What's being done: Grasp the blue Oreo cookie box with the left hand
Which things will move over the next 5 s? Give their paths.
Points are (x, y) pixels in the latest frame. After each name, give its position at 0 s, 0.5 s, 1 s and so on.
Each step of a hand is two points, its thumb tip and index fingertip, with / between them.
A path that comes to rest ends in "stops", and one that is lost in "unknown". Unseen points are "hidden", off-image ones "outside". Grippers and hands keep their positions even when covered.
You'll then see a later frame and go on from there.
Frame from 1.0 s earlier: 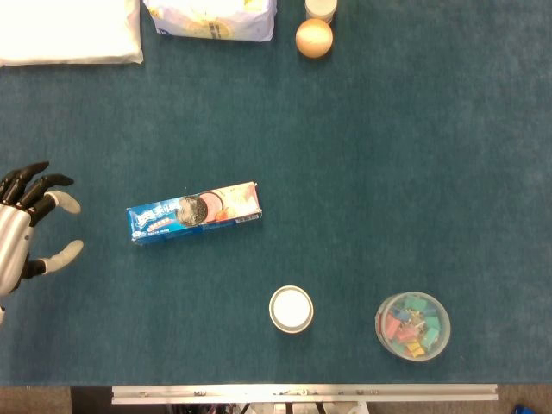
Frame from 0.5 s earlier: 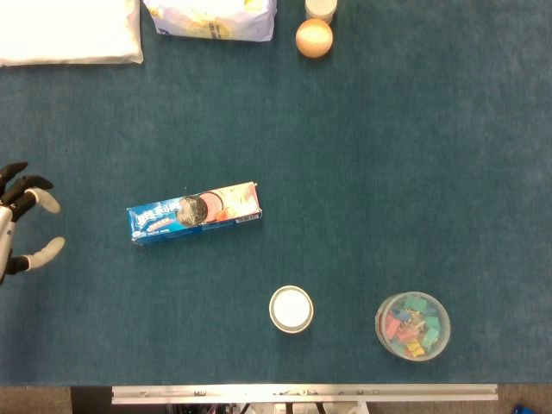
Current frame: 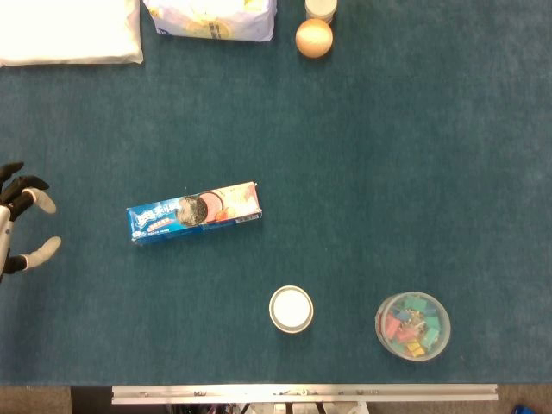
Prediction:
five-fingered robot hand: (59, 240)/(54, 211) (58, 240)/(53, 211) (57, 240)/(52, 212) (57, 241)/(52, 213) (83, 247)/(83, 216) (119, 255)/(130, 210) (138, 253)/(151, 192) (150, 252)/(154, 195) (145, 249)/(148, 205) (144, 252)/(152, 209) (148, 251)/(153, 212)

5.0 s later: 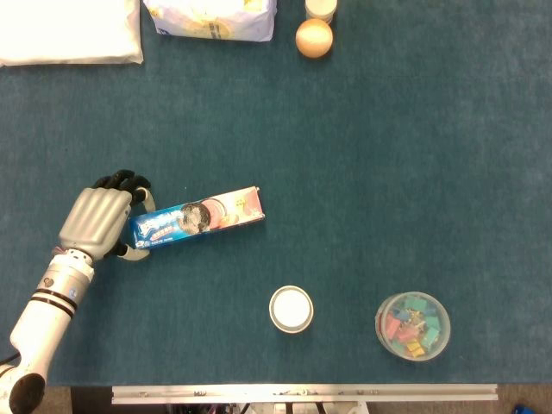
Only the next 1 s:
five-fingered robot hand: (148, 251)/(153, 212) (160, 248)/(160, 205) (154, 249)/(157, 210)

